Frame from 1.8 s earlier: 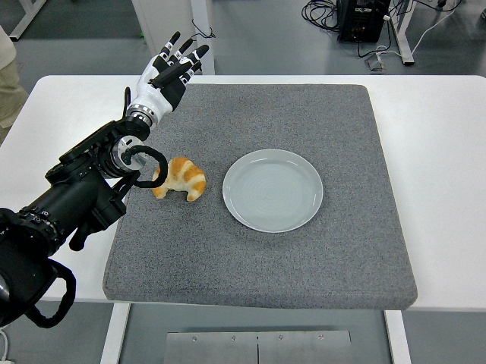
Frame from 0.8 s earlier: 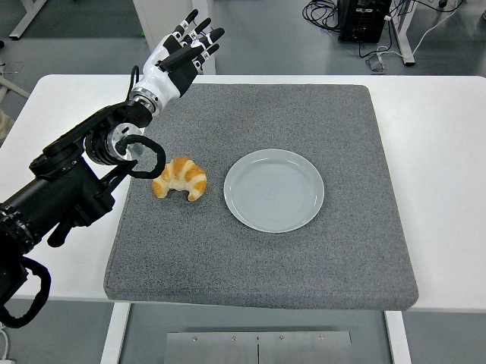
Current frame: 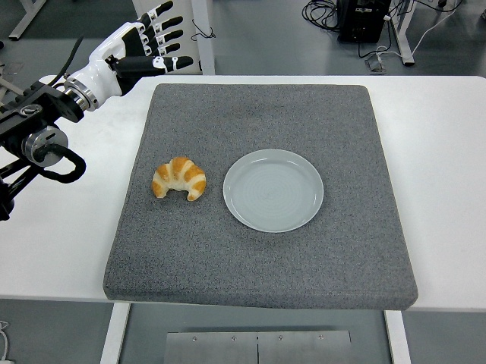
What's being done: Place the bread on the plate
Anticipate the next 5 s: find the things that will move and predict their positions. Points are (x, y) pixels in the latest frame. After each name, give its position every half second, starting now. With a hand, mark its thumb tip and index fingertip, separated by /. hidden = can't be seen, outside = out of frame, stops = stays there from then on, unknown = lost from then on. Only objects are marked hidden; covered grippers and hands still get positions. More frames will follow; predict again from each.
croissant: (179, 177) (179, 177) (179, 177) (179, 177) (179, 177) (179, 177) (179, 177) (180, 176) (172, 147) (162, 86) (167, 41)
left robot hand: (192, 61)/(172, 4) (191, 120)/(186, 53) (187, 162)/(199, 89) (176, 187)/(198, 117) (175, 197)/(193, 131) (182, 197)/(197, 135) (188, 195)/(201, 139) (187, 192)/(201, 153) (179, 163)/(191, 136) (170, 104)/(184, 75) (175, 60)/(192, 28)

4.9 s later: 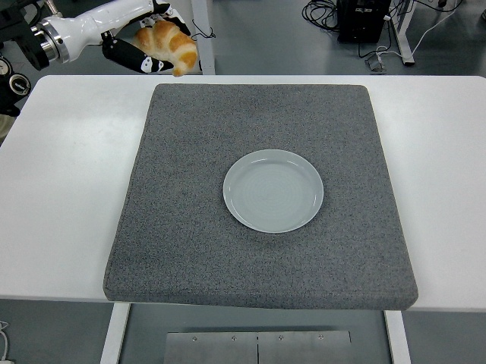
croissant: (166, 46) (213, 50) (289, 67) (326, 120) (305, 159) (277, 175) (270, 184) stops
left robot hand: (173, 65)/(190, 34) (219, 69)/(241, 39) (289, 86)/(318, 59) (323, 137)/(356, 116) (302, 172)/(331, 157) (276, 187)/(301, 173) (268, 195)/(293, 180) (270, 198)/(295, 180) (267, 193)/(314, 142) (272, 128)/(306, 56) (241, 47)/(217, 3)

